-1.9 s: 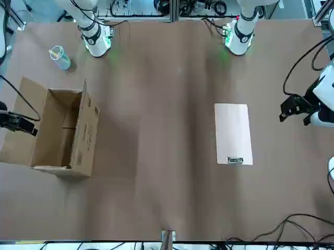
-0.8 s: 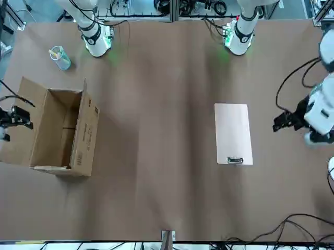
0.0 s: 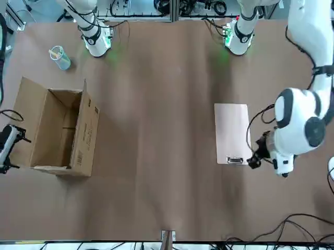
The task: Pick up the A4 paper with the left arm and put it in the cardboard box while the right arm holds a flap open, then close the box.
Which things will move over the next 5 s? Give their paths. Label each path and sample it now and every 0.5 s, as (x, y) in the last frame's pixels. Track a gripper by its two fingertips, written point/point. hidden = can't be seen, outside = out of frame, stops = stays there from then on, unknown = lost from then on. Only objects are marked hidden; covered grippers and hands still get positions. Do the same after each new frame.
cardboard box: (56, 130) (56, 130) (56, 130) (56, 130) (56, 130) (58, 130) (61, 129) (74, 130) (94, 127) (117, 121) (140, 118)
white A4 clipboard: (233, 134) (233, 134) (233, 134) (233, 134) (233, 134) (234, 134) (234, 134) (237, 137) (244, 140) (254, 135) (262, 125)
left gripper: (20, 167)/(31, 142) (23, 177)/(33, 152) (28, 181)/(36, 157) (33, 180)/(39, 161) (36, 175)/(37, 165) (40, 173)/(39, 167) (44, 172)/(43, 168) (55, 170)/(55, 167) (76, 166)/(75, 163) (102, 160)/(102, 157) (126, 155)/(126, 152)
right gripper: (253, 168)/(249, 160) (244, 173)/(239, 160) (240, 174)/(235, 160) (240, 173)/(234, 160) (237, 172)/(233, 159) (237, 170)/(234, 160) (237, 168)/(234, 161) (238, 168)/(236, 163) (246, 170)/(244, 164) (256, 166)/(254, 161) (262, 157)/(261, 152)

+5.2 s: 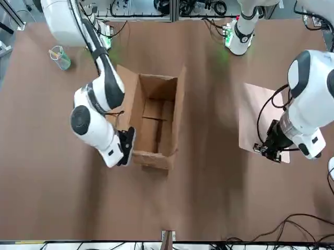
cardboard box: (148, 118) (154, 120) (159, 120) (164, 121) stops
white A4 clipboard: (264, 121) (266, 110) (262, 97) (254, 81) (236, 71) (212, 69) (190, 75) (176, 87) (172, 94) (172, 101) (171, 108)
left gripper: (134, 153)/(134, 150) (141, 156)/(141, 153) (147, 156)/(147, 153) (149, 158)/(149, 154) (146, 159)/(149, 149) (113, 160)/(123, 144) (65, 158)/(80, 144) (36, 151)/(43, 146) (30, 148)/(33, 143) stops
right gripper: (264, 154)/(263, 148) (266, 143)/(265, 137) (261, 129)/(260, 123) (255, 114)/(255, 108) (238, 104)/(238, 99) (213, 101)/(213, 95) (190, 104)/(191, 98) (174, 114)/(175, 108) (169, 122)/(170, 116) (168, 129)/(170, 123) (168, 136)/(169, 130)

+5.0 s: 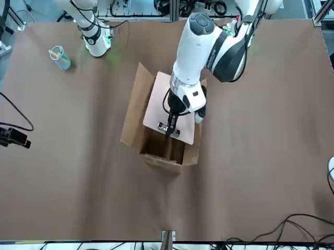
white A4 clipboard: (171, 108) (169, 109) (166, 114) (166, 116) (166, 118) (168, 120) (168, 127) (168, 134) stops
left gripper: (28, 148)/(30, 143) (28, 148)/(30, 143) (28, 148)/(30, 143) (29, 148)/(31, 142) (31, 146)/(33, 140) (32, 145)/(34, 140) (32, 145)/(34, 140) (32, 145)/(34, 140) (52, 139)/(53, 134) (71, 132)/(72, 128) (91, 128)/(91, 124)
right gripper: (168, 136)/(169, 130) (165, 134)/(166, 129) (162, 138)/(163, 133) (161, 141)/(163, 136) (162, 143)/(163, 138) (164, 147)/(165, 142) (166, 151)/(167, 146) (168, 157)/(169, 153) (191, 158)/(189, 151) (213, 158)/(209, 150) (217, 158)/(211, 148)

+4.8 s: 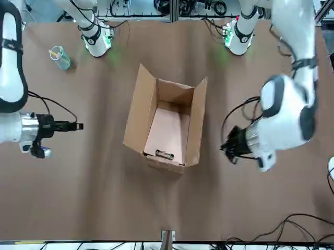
cardboard box: (165, 122) (164, 122) (163, 123) (163, 124) (166, 126) (169, 128) (170, 129) stops
left gripper: (83, 129)/(83, 124) (103, 127)/(103, 123) (120, 126)/(120, 122) (130, 125)/(130, 121) (139, 124)/(139, 120) (154, 123)/(155, 120) (156, 126)/(157, 122) (158, 128)/(159, 125) stops
right gripper: (226, 158)/(221, 149) (202, 156)/(197, 147) (181, 156)/(176, 147) (171, 158)/(166, 151) (171, 158)/(166, 151) (172, 160)/(167, 153) (187, 166)/(183, 159) (203, 171)/(198, 166) (224, 173)/(220, 169) (250, 157)/(247, 152) (262, 145)/(259, 140)

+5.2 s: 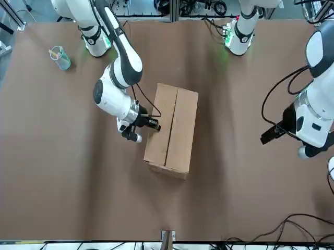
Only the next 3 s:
left gripper: (159, 130)/(161, 126) (159, 128)/(160, 124) (146, 127)/(148, 123) (116, 130)/(117, 126) (82, 133)/(84, 128) (49, 137)/(51, 132) (35, 142)/(37, 136)
right gripper: (263, 144)/(261, 139) (267, 125)/(265, 120) (271, 114)/(269, 108) (274, 115)/(273, 109) (276, 116)/(275, 111) (277, 119)/(275, 113) (276, 120)/(274, 114)

